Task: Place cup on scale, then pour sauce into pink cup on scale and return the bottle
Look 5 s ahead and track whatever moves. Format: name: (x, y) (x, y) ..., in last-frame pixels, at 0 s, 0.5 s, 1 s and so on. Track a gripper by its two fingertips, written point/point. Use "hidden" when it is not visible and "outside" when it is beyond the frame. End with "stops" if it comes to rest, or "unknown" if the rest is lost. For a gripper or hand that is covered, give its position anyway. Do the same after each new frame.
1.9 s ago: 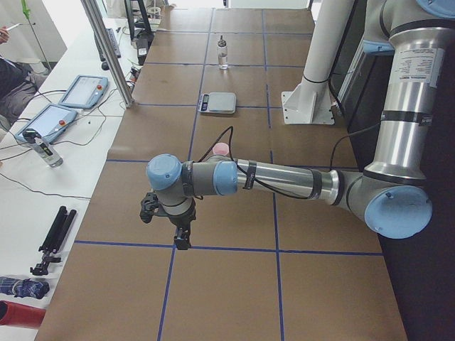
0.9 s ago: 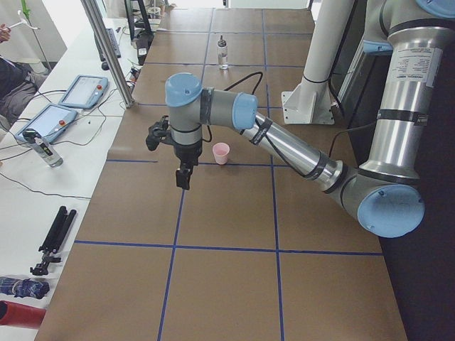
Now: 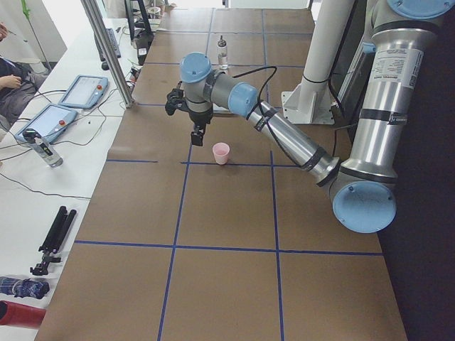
pink cup: (221, 153) (221, 153) (221, 153) (221, 153) (221, 153) (221, 153) (222, 153) (224, 140) (222, 122) (219, 105) (216, 87)
robot's left gripper: (203, 144)/(210, 124) (211, 145)/(215, 127) (220, 148)/(221, 132) (219, 160)/(219, 144) (220, 164)/(219, 149) (224, 166)/(223, 151) (224, 160)/(224, 157) (226, 147)/(226, 147) (224, 112)/(224, 112) (221, 94)/(221, 94) (218, 90)/(218, 89)
robot's right gripper: (223, 5)/outside (222, 4)/outside (222, 4)/outside (222, 5)/outside (221, 5)/outside (220, 4)/outside (220, 5)/outside (220, 5)/outside (218, 5)/(219, 0) (222, 11)/(224, 5) (227, 14)/(228, 9)

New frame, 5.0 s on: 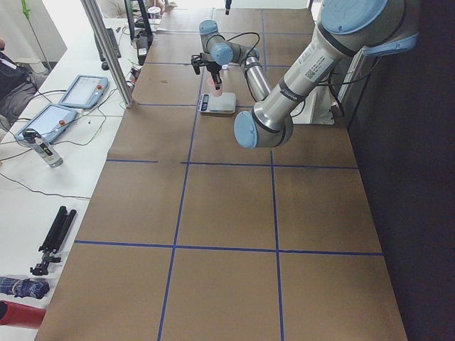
pink cup: (215, 87) (218, 89) (220, 91) stops
robot's left gripper: (218, 90)/(218, 89) (221, 90)/(221, 90) (225, 93)/(224, 92) (223, 95)/(223, 95) (221, 97)/(219, 92) (220, 95)/(215, 82) (218, 91)/(215, 78) (221, 97)/(220, 83) (209, 113)/(212, 99) (198, 127)/(204, 113) (192, 132)/(200, 119)
robot's right gripper: (227, 15)/(228, 9) (228, 16)/(230, 10) (229, 16)/(230, 11) (230, 16)/(231, 11) (230, 18)/(232, 13) (235, 23)/(237, 19) (241, 41)/(243, 36) (241, 49)/(242, 43) (238, 52)/(238, 44) (236, 57)/(235, 49) (235, 60)/(234, 52)

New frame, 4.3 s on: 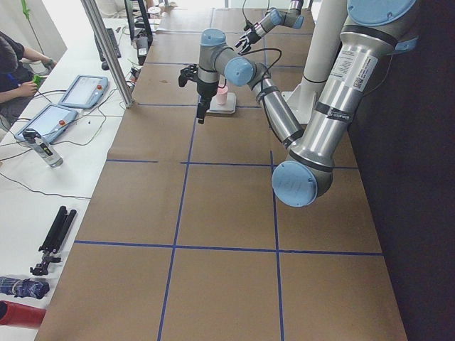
robot's left gripper: (201, 123)/(207, 110) (193, 131)/(200, 118) (192, 133)/(199, 120) (192, 133)/(199, 120) (190, 136)/(198, 123) (189, 136)/(197, 123) (188, 136)/(196, 123) stops
robot's right gripper: (237, 55)/(236, 47) (235, 60)/(234, 52) (234, 59)/(233, 51) (231, 60)/(230, 51) (228, 61)/(227, 52) (226, 60)/(225, 50) (223, 60)/(222, 51) (222, 60)/(221, 51) (221, 61)/(220, 52) (219, 60)/(219, 54) (216, 54)/(216, 48)

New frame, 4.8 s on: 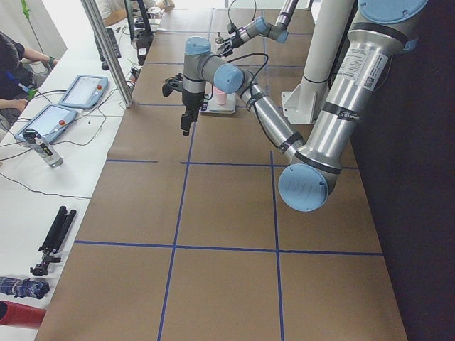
clear glass sauce bottle: (220, 50) (219, 46) (217, 42) (215, 40) (213, 41) (211, 42) (211, 48) (213, 58) (214, 62) stops
robot's left gripper: (186, 136)/(194, 123) (181, 139)/(191, 126) (180, 153)/(192, 140) (175, 162)/(188, 148) (162, 181)/(179, 166) (157, 211)/(176, 194) (159, 231)/(177, 212) (160, 237)/(178, 218) (160, 240)/(178, 221) stops
robot's right gripper: (218, 58)/(218, 52) (215, 51)/(215, 45) (214, 47)/(213, 41) (212, 47)/(210, 40) (208, 48)/(205, 38) (205, 50)/(202, 40) (209, 58)/(206, 46) (211, 66)/(209, 55) stops

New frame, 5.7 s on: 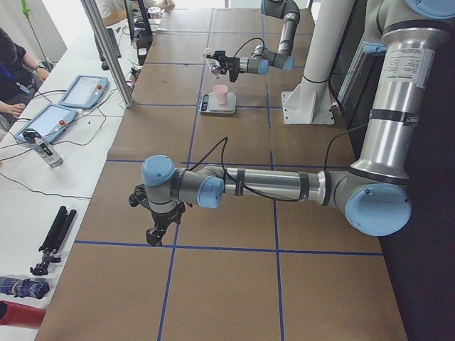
clear glass sauce bottle: (213, 64) (213, 64) (213, 64) (213, 64) (214, 64) (214, 64) (214, 64) (215, 62) (216, 59) (217, 54) (217, 49)
robot's right gripper: (208, 67)/(206, 58) (208, 67)/(207, 58) (209, 67)/(207, 58) (209, 67)/(207, 58) (209, 67)/(207, 58) (209, 66)/(208, 57) (209, 66)/(208, 57) (210, 67)/(208, 58) (212, 66)/(210, 54) (214, 63)/(212, 52) (213, 57)/(211, 48)

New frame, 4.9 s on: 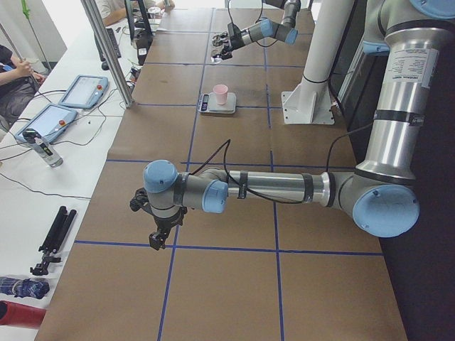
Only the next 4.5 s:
robot's left gripper: (163, 246)/(179, 225) (165, 245)/(181, 224) (165, 238)/(182, 217) stops
robot's right gripper: (213, 58)/(211, 48) (213, 56)/(213, 49) (214, 54)/(215, 47) (214, 52)/(215, 45) (217, 56)/(218, 50) (220, 57)/(221, 51) stops

